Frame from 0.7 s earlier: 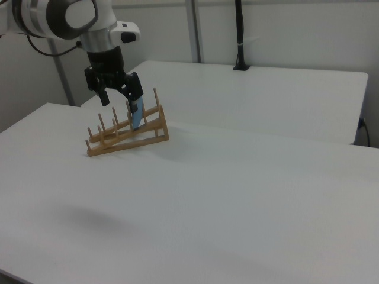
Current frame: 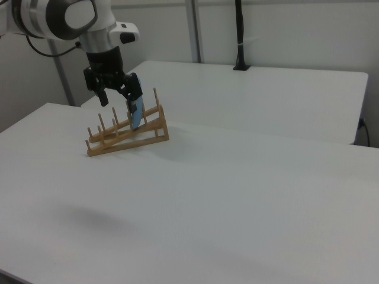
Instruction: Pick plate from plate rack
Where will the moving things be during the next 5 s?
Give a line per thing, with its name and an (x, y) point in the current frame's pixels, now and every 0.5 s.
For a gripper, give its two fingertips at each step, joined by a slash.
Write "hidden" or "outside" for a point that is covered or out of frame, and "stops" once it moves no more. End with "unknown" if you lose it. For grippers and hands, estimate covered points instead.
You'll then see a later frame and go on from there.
blue plate: (137, 102) (137, 102) (137, 102) (137, 102) (137, 102) (137, 102) (137, 102) (137, 102) (135, 98) (131, 86) (126, 83)
gripper: (134, 111)/(108, 106) (134, 111)/(108, 106) (134, 111)/(108, 106) (135, 111)/(109, 106) (150, 104)/(122, 103) (153, 81)/(129, 80) (148, 78)/(129, 77) (145, 92)/(131, 91) (142, 92)/(136, 92) (141, 87)/(137, 87) (140, 60)/(138, 60)

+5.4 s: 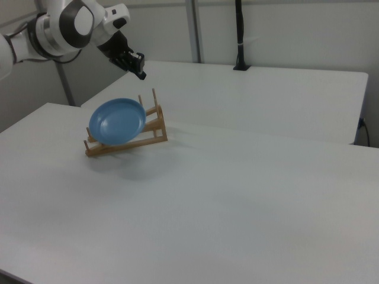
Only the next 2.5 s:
blue plate: (117, 121) (122, 162) (122, 169) stops
gripper: (145, 77)/(144, 77) (145, 87)/(143, 87) (154, 107)/(137, 106) (142, 124)/(121, 121) (141, 125)/(120, 122) (129, 110)/(107, 105)

